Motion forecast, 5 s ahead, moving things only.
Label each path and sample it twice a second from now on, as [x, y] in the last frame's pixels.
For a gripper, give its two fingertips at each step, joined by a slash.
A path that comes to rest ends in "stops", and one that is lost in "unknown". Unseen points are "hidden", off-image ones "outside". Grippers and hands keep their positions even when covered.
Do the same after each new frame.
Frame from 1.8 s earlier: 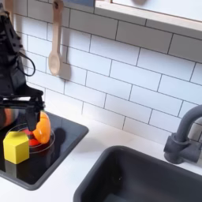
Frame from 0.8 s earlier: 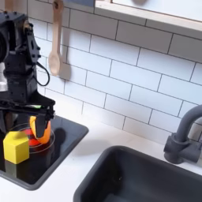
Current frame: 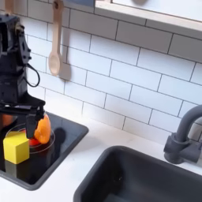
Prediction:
yellow pentagonal block: [16, 147] [16, 147] [16, 147] [16, 147] [16, 147] [14, 148] [13, 148] [16, 147] [31, 144] [48, 143] [54, 149]
gripper: [2, 127]/[30, 130] [0, 128]/[28, 131] outside/[28, 135] [1, 135]/[29, 138] [1, 140]/[29, 143] [1, 144]/[27, 148] [4, 146]/[24, 148] [7, 144]/[27, 146] [24, 141]/[43, 144] [41, 140]/[60, 143] [46, 145]/[65, 149]

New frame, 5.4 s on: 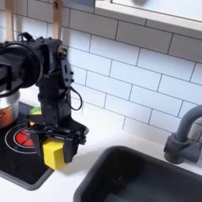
yellow pentagonal block: [56, 154] [60, 159] [62, 164] [62, 167] stops
gripper: [48, 151]/[68, 155] [52, 156]/[72, 160] [52, 160]/[75, 165] [50, 159]/[77, 165] [52, 144]/[79, 149] [44, 125]/[72, 128] [35, 126]/[62, 129] [38, 130]/[64, 132] [41, 124]/[66, 126] [32, 116]/[57, 117] [21, 123]/[47, 125]

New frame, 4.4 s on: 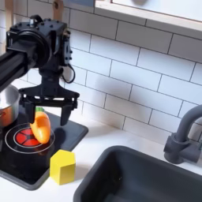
orange toy carrot: [40, 126] [39, 126] [39, 126] [37, 125] [38, 125] [37, 125] [37, 124] [38, 123] [36, 129] [34, 135] [31, 142]
gripper: [36, 117]/[61, 119] [23, 120]/[48, 122] [20, 130]/[46, 131] [21, 126]/[47, 127] [23, 124]/[48, 125] [28, 123]/[45, 124] [28, 124]/[45, 125] [29, 122]/[47, 123] [28, 127]/[46, 129] [23, 138]/[42, 140] [22, 144]/[40, 146]

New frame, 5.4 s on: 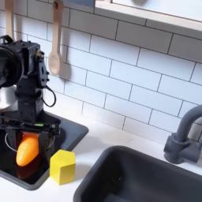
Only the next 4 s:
orange toy carrot: [30, 145] [32, 145] [34, 146] stops
gripper: [21, 144]/[40, 146] [17, 144]/[43, 147] [23, 134]/[49, 136] [20, 117]/[47, 117] [5, 110]/[34, 110] outside/[14, 135] outside/[1, 150] outside outside

